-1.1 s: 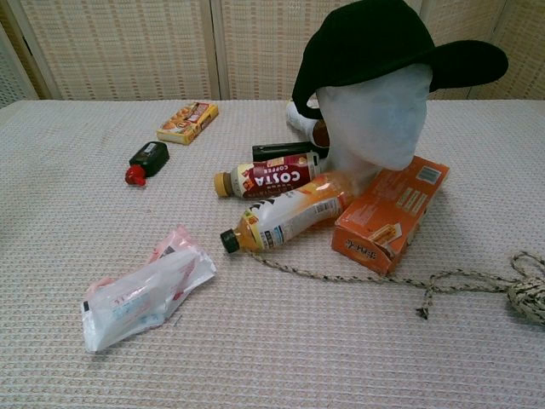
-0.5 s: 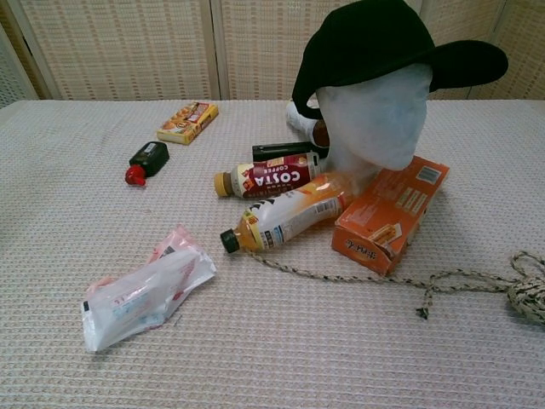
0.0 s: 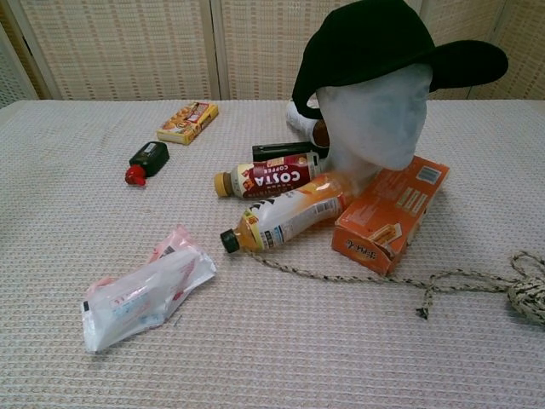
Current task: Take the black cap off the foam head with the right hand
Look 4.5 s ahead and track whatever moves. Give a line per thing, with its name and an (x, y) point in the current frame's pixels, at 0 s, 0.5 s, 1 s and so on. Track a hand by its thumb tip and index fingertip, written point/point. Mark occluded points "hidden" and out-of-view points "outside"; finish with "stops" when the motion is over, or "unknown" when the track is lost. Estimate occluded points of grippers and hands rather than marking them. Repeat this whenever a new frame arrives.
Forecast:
black baseball cap: (388, 51) (388, 51) (390, 52) (400, 41) (410, 30) (441, 39) (488, 82) (503, 141) (502, 161) (502, 163)
right black robot hand: outside (486, 93)/(473, 40) (479, 83)/(454, 49) (482, 35)/(467, 7) outside outside outside outside outside outside

